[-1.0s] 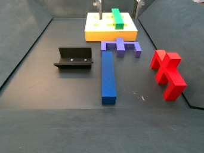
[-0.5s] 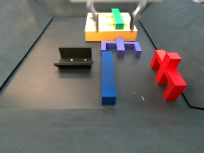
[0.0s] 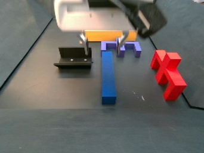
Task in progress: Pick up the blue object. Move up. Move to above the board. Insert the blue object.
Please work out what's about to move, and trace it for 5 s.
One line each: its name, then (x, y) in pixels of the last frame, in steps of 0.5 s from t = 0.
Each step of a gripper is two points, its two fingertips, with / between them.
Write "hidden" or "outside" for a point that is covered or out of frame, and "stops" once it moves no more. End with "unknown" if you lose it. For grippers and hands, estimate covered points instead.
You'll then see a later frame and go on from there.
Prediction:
long blue rectangular block: (108, 75) (108, 75) (108, 75) (108, 75) (108, 75) (108, 72) (109, 67) (110, 62) (111, 49) (115, 0) (115, 0)
gripper: (88, 52)/(116, 53) (96, 67)/(122, 68) (94, 73)/(119, 74) (93, 70)/(119, 71) (101, 71)/(113, 72) (100, 70)/(111, 71) (102, 69)/(113, 70) (104, 68)/(115, 69) (103, 52)/(115, 53) outside outside

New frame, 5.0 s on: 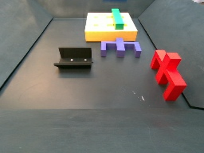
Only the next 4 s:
long blue rectangular block: (115, 0) hidden hidden hidden hidden (103, 1) (101, 12) (103, 17) (103, 19)
gripper: outside outside outside outside outside outside (97, 10)/(104, 10) (99, 15)/(107, 15) (98, 17)/(105, 17)

